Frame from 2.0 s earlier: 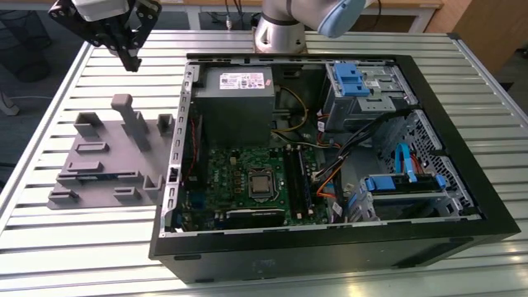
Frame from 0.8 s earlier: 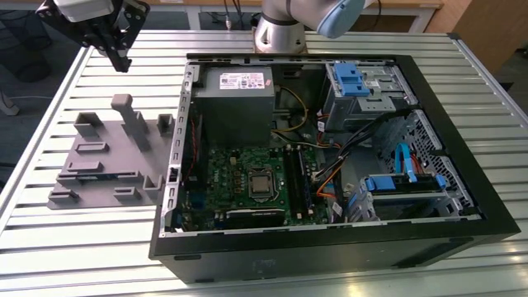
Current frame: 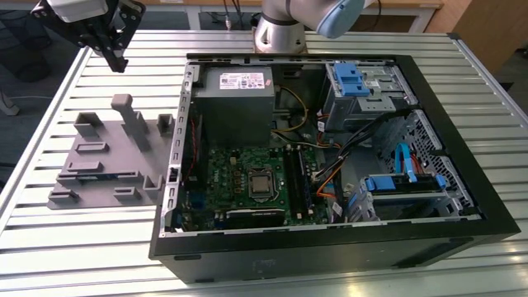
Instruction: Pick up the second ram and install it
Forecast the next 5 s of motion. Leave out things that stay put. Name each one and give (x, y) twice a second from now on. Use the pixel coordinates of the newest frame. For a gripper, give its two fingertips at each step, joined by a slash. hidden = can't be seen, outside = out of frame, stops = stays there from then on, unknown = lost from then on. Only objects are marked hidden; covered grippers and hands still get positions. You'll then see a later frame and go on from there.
gripper: (121, 70)/(120, 70) (119, 70)/(119, 70) (119, 70)/(119, 70) (113, 70)/(113, 70) (103, 70)/(103, 70) (94, 71)/(94, 71) (88, 74)/(87, 74) (81, 77)/(81, 77) (70, 79)/(70, 79) (62, 79)/(62, 79) (61, 79)/(61, 79)

